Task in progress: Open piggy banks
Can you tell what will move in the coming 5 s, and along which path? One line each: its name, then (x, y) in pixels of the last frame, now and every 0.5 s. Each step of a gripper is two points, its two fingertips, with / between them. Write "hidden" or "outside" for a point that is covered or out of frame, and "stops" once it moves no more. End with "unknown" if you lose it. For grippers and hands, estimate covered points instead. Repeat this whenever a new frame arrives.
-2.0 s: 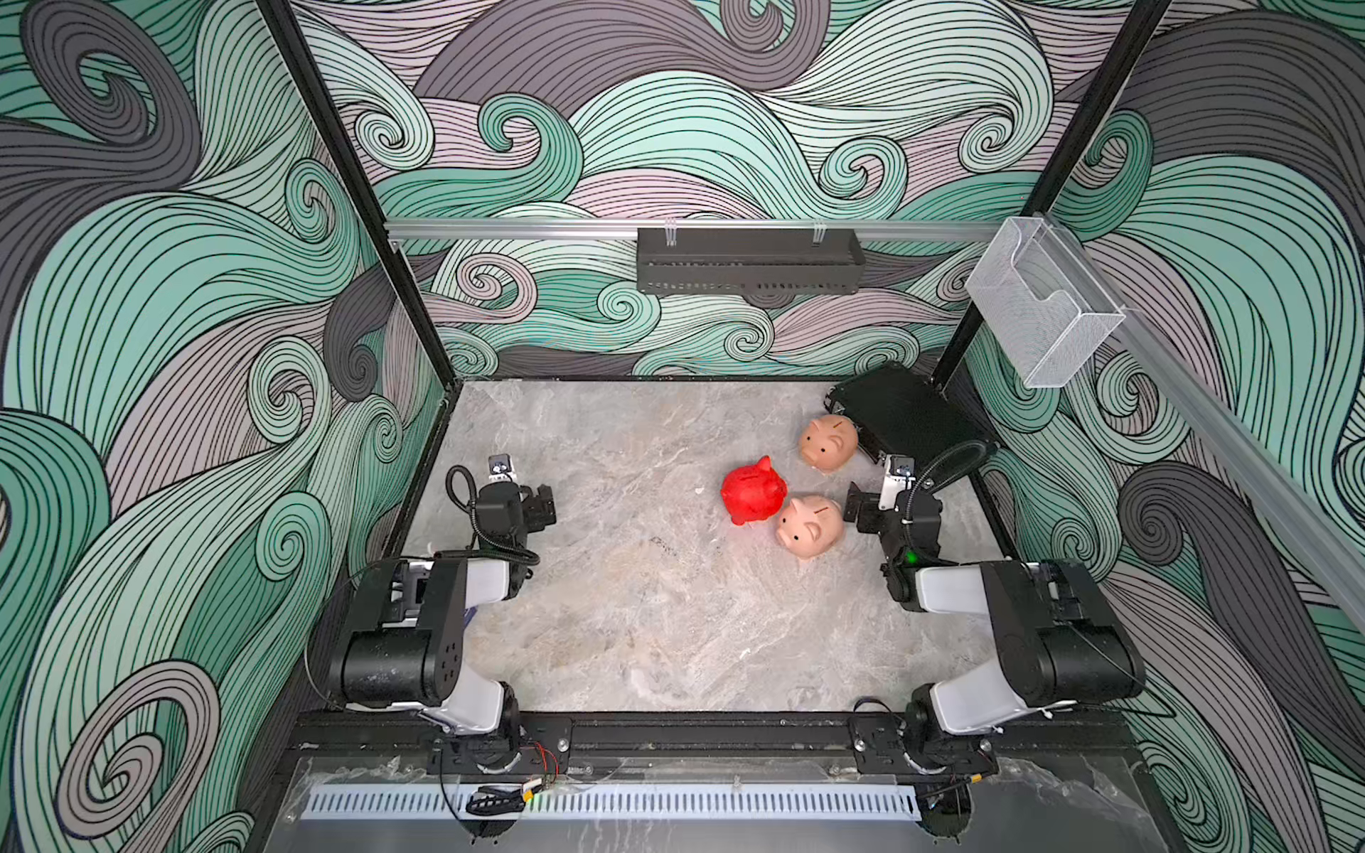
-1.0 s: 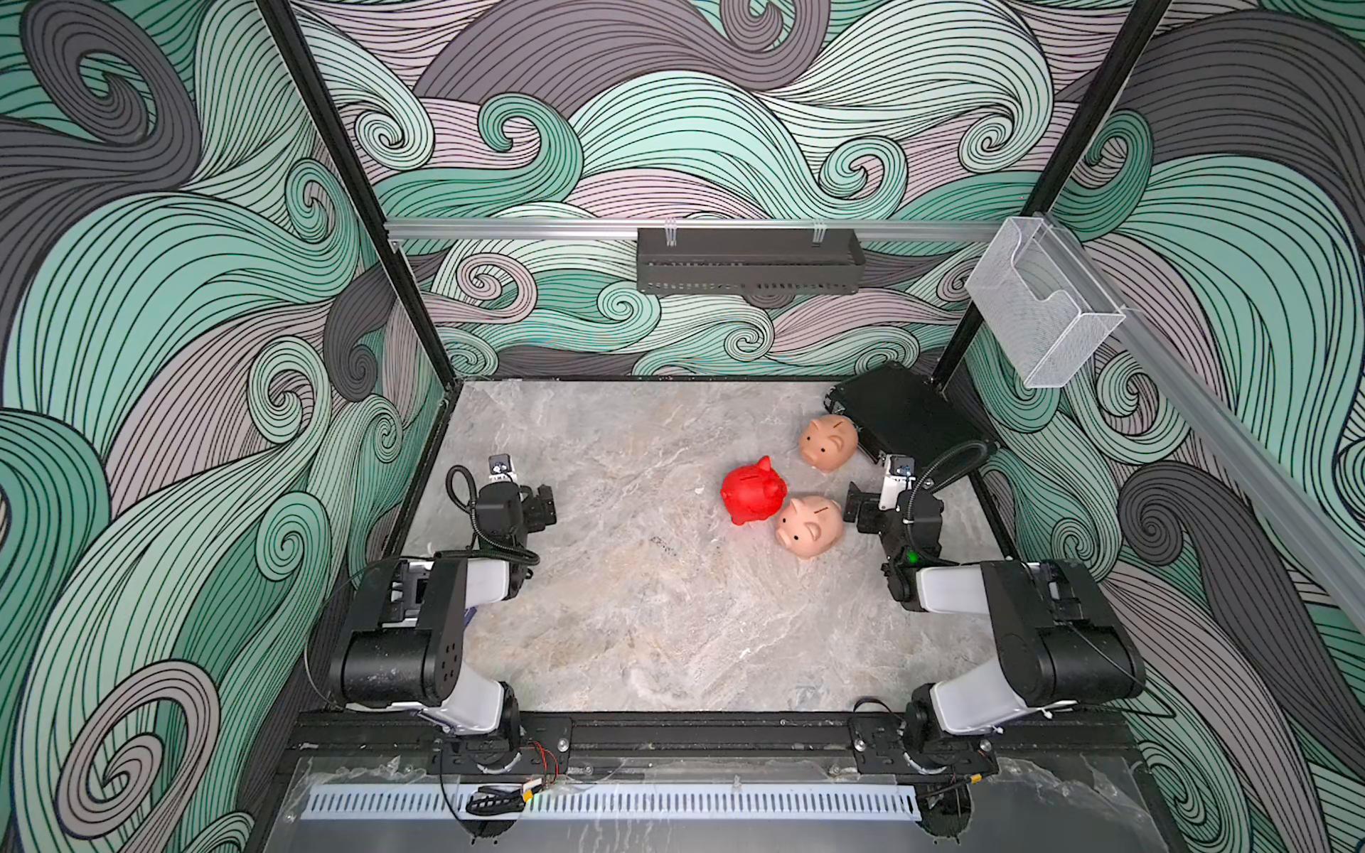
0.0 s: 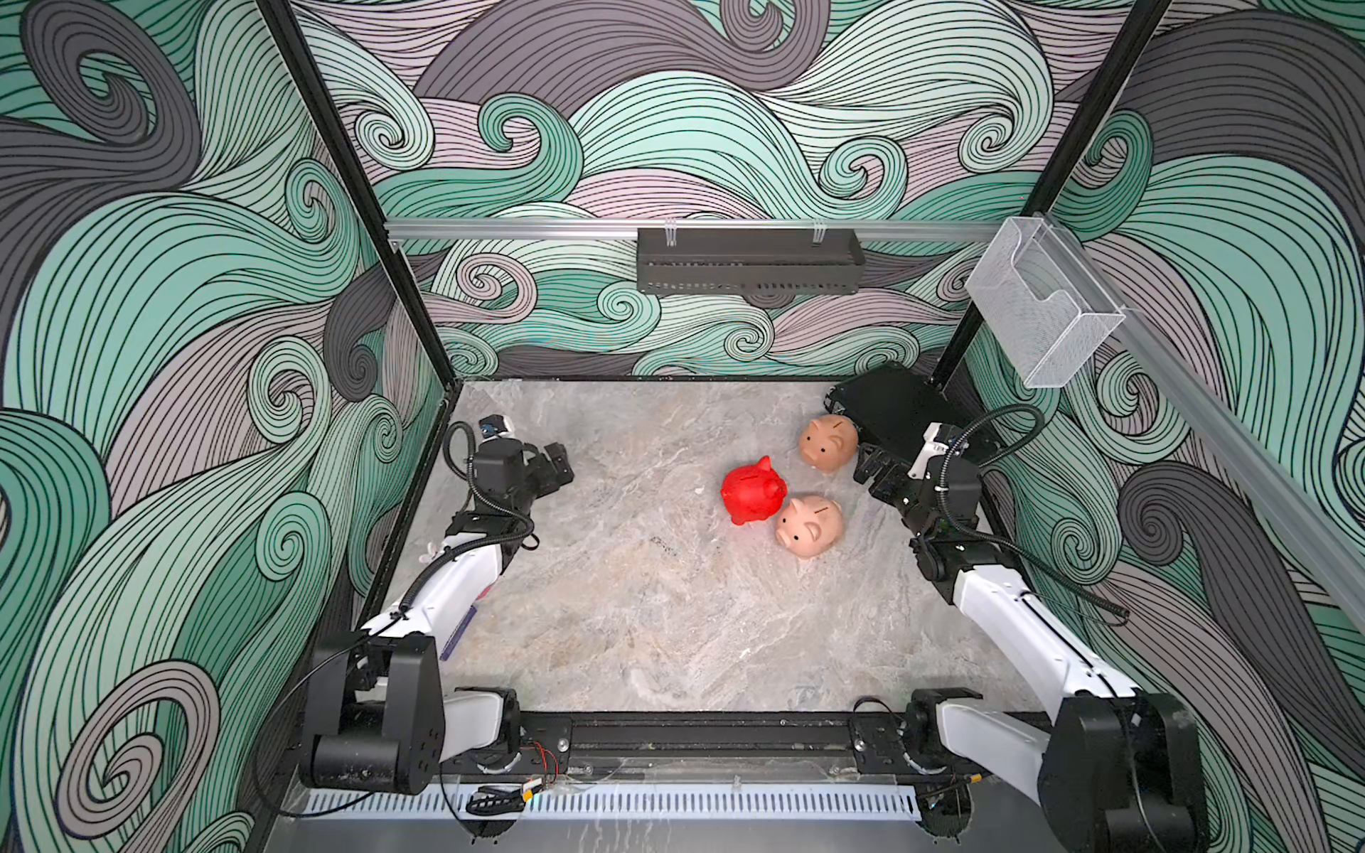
red piggy bank: (753, 490) (753, 490) (751, 492) (748, 493) (728, 493) (709, 493) (710, 496) (695, 510) (678, 521) (674, 522) (665, 524)
robot's left gripper: (517, 468)/(564, 448) (628, 482)/(674, 476) (622, 517)/(666, 505) (617, 520)/(660, 505) (600, 525)/(646, 509) (600, 529)/(645, 512) (651, 508)/(686, 493) (642, 514)/(677, 496) (596, 524)/(641, 507) (616, 504)/(665, 495) (614, 512)/(663, 504)
robot's right gripper: (861, 447)/(905, 468) (783, 451)/(823, 461) (752, 481)/(792, 484) (749, 485)/(786, 487) (706, 505)/(742, 503) (715, 486)/(749, 483) (709, 462)/(735, 466) (701, 487)/(726, 494) (682, 516)/(710, 514) (715, 510)/(739, 507) (698, 513)/(721, 511)

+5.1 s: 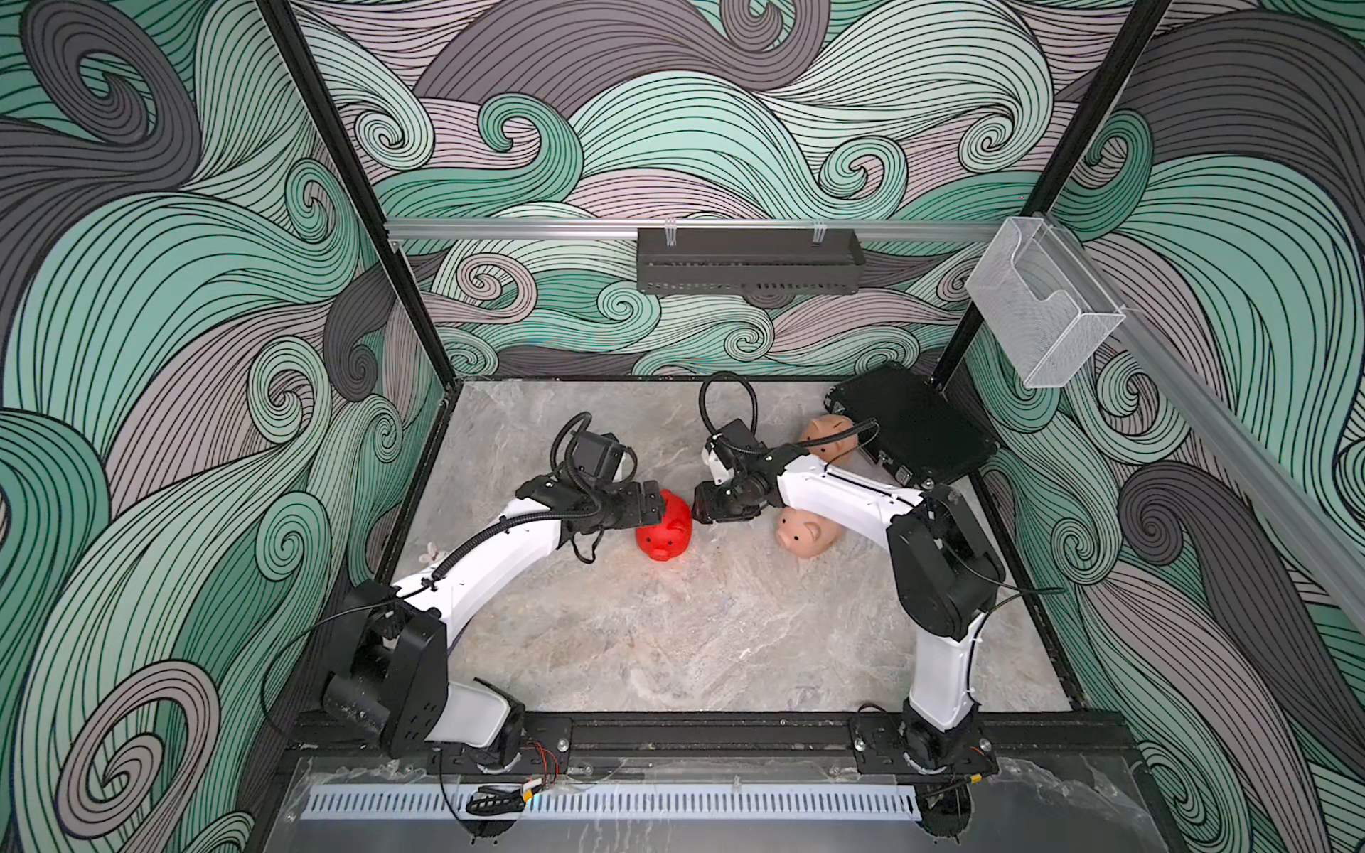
robot's left gripper: (612, 512)/(662, 505) (602, 523)/(655, 516) (618, 516)/(673, 505) (622, 526)/(675, 514) (629, 527)/(677, 518) (631, 525)/(675, 518) (636, 533)/(679, 523) (632, 537)/(682, 524) (639, 524)/(693, 526) (638, 530)/(691, 543) (639, 532)/(686, 545)
robot's right gripper: (692, 515)/(716, 513) (716, 508)/(746, 506) (763, 518)/(798, 516) (776, 523)/(814, 520) (775, 526)/(813, 523) (776, 529)/(813, 526) (762, 537)/(797, 534) (744, 544)/(778, 542) (767, 542)/(802, 540) stops

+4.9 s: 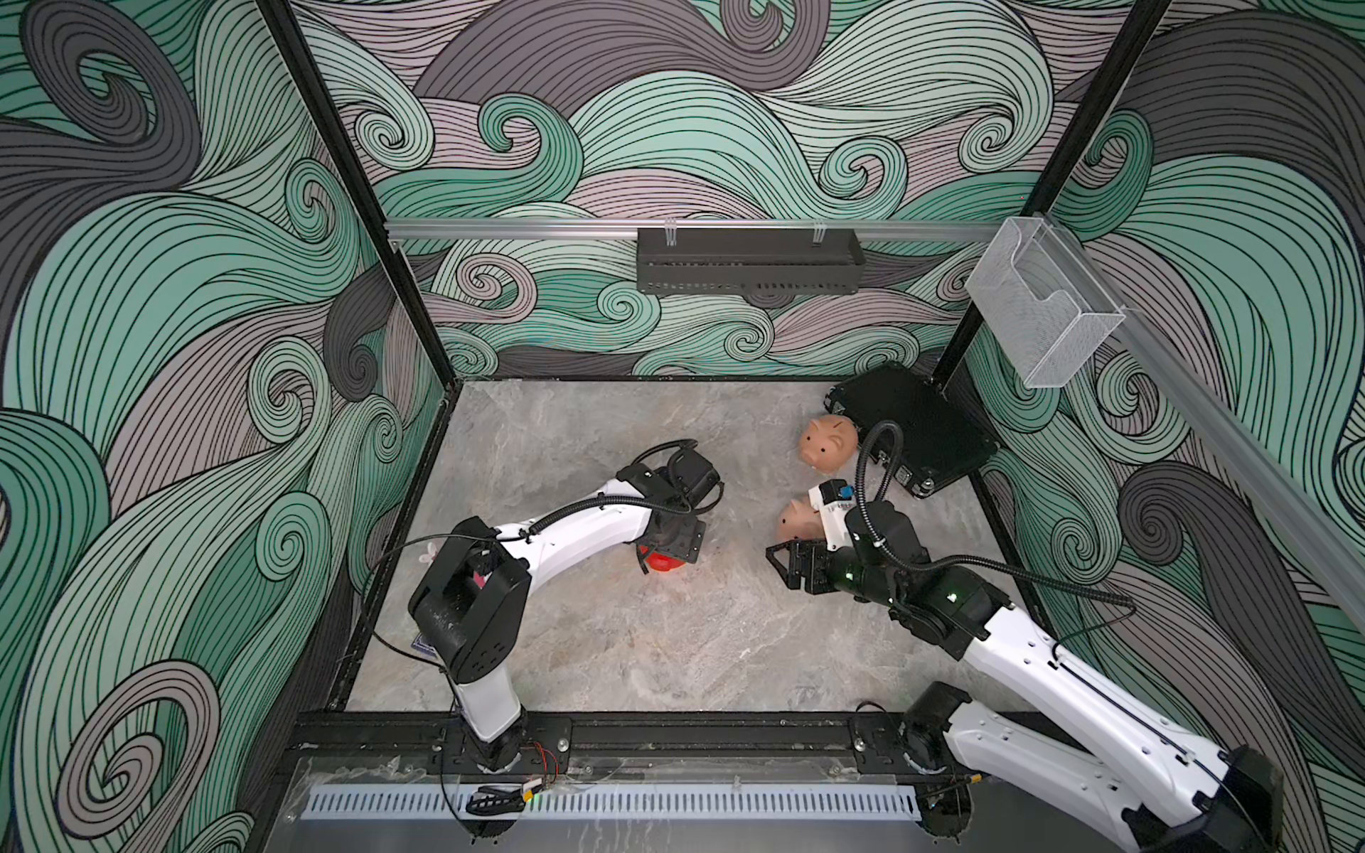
robot's left gripper: (639, 532)/(686, 545) (641, 527)/(691, 539) (644, 530)/(689, 539) (648, 537)/(693, 543) (659, 540)/(695, 531) (657, 544)/(685, 531) (648, 553)/(679, 536) (640, 554)/(670, 536) stops
robot's right gripper: (766, 553)/(803, 550) (766, 555)/(803, 552) (766, 557)/(803, 554) (759, 559)/(795, 555) (724, 557)/(759, 549) (706, 550)/(740, 542) (699, 546)/(732, 540) (699, 536)/(733, 529) (694, 514)/(728, 505) stops

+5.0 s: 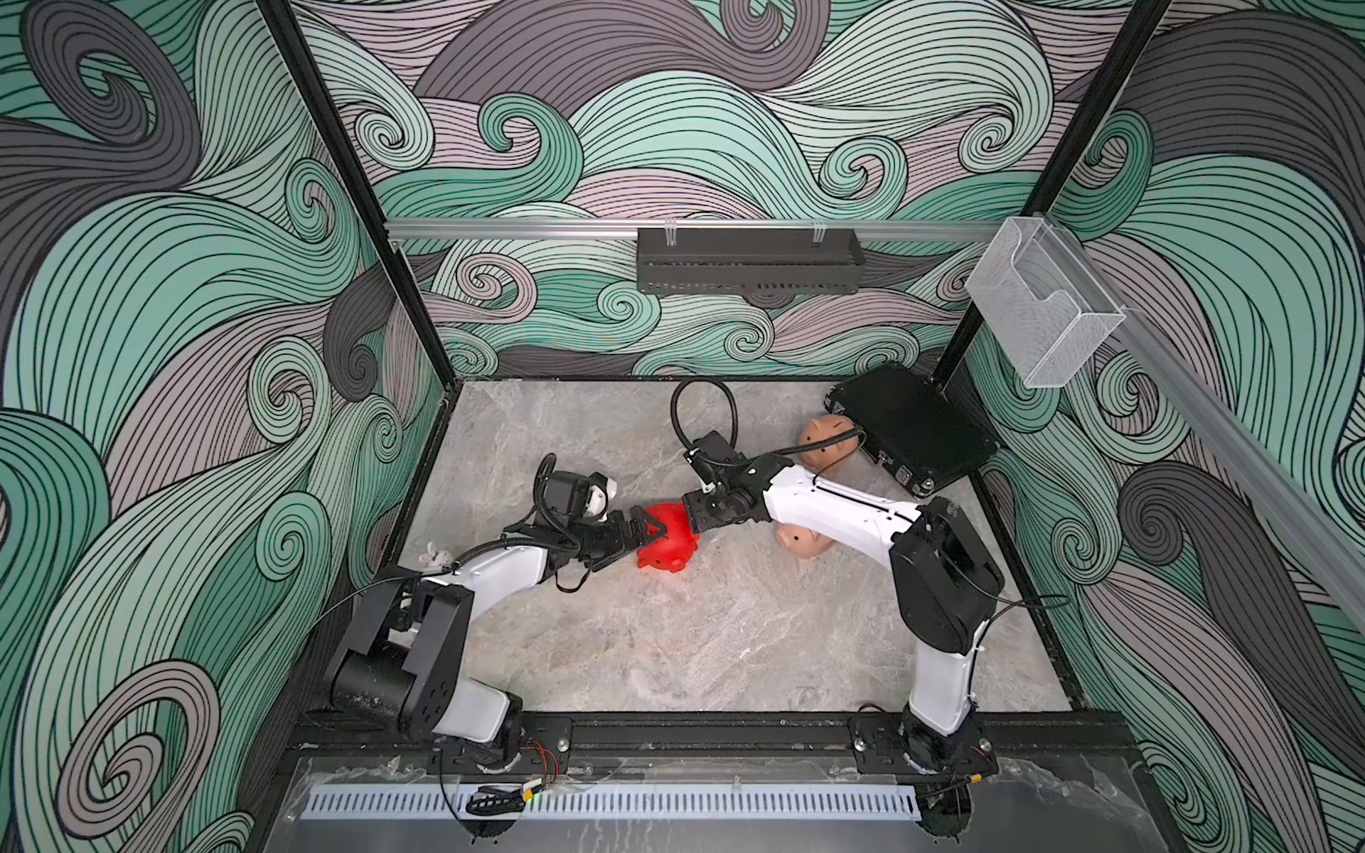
red piggy bank: (665, 537) (663, 542) (661, 542) (657, 540) (655, 542) (653, 542) (646, 536) (639, 533) (632, 531) stops
robot's left gripper: (628, 548)/(663, 530) (626, 535)/(662, 520) (629, 541)/(667, 528) (626, 539)/(665, 526) (628, 540)/(668, 529) (625, 538)/(667, 527) (621, 533)/(663, 523) (610, 529)/(653, 519) (601, 531)/(640, 517) stops
robot's right gripper: (689, 517)/(722, 508) (692, 525)/(725, 519) (694, 530)/(730, 526) (694, 532)/(728, 529) (682, 540)/(714, 540) (679, 549)/(708, 551) (685, 544)/(710, 546) (670, 541)/(692, 543) (669, 544)/(686, 545) (668, 521)/(679, 524) (656, 514)/(661, 518)

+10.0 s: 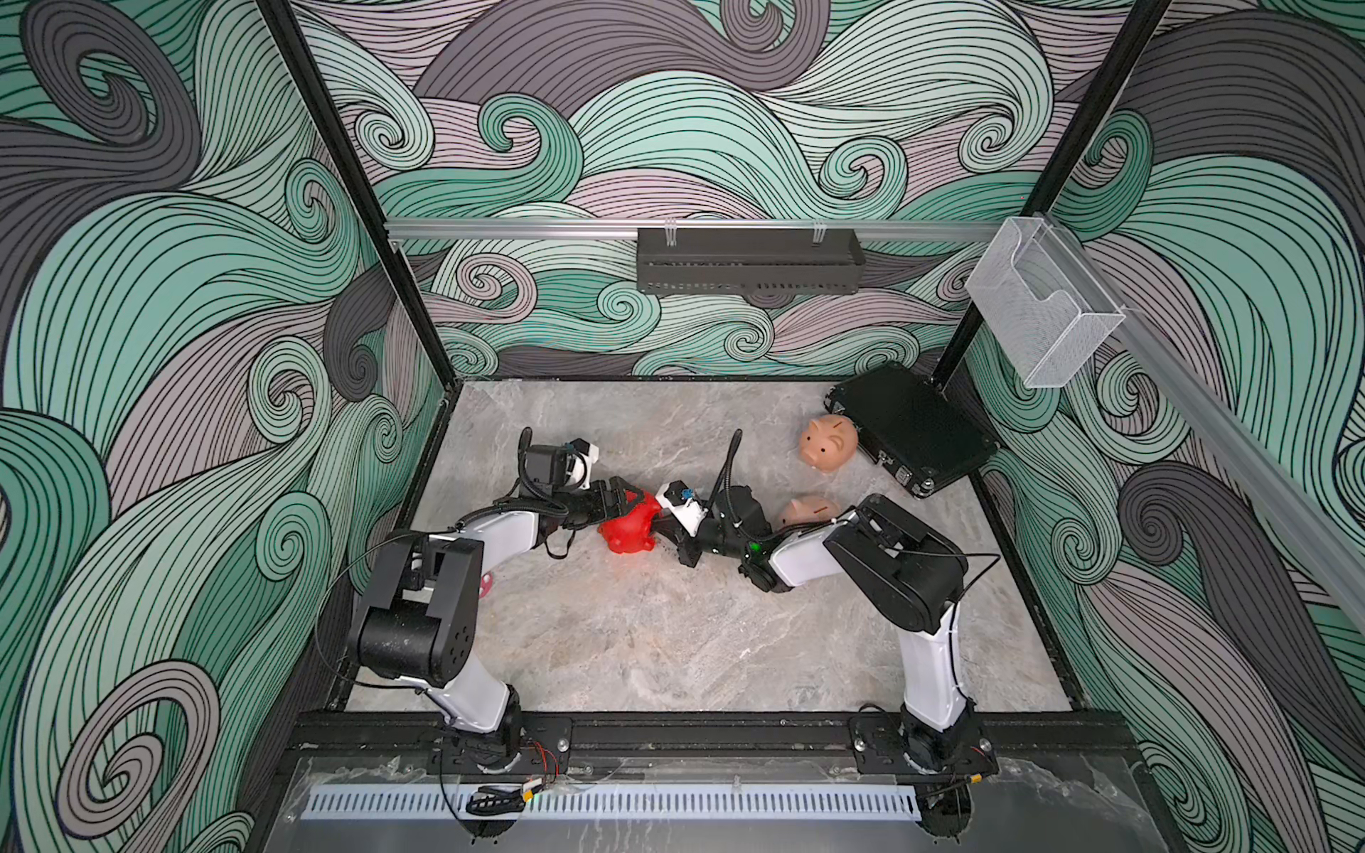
robot's right gripper: (651, 525)/(651, 524) (657, 529)/(658, 528) (658, 533)/(659, 532) (653, 538)/(654, 537) (658, 544)/(659, 543) (667, 549)/(668, 548) (656, 546)/(661, 538) stops

